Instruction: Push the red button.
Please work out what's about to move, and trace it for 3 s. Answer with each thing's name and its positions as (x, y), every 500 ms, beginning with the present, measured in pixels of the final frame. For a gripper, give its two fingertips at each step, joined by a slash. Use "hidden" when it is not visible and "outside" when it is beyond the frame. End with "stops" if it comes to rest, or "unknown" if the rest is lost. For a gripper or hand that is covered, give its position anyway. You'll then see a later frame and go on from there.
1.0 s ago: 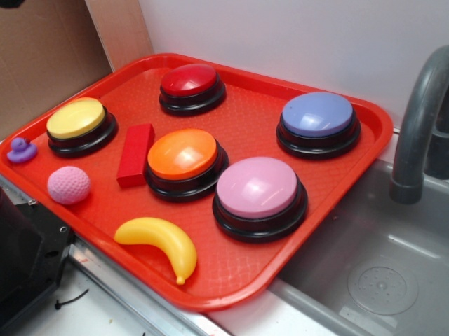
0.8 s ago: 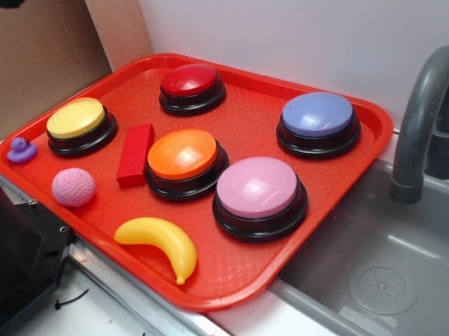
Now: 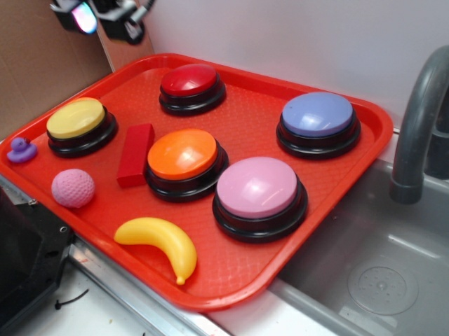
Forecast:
robot's right gripper: (91, 34)/(129, 40) (129, 73)/(164, 81) (146, 76)/(180, 87) (146, 80)/(180, 91) (131, 57)/(167, 68) (127, 47)/(164, 59) (123, 39)/(161, 50)

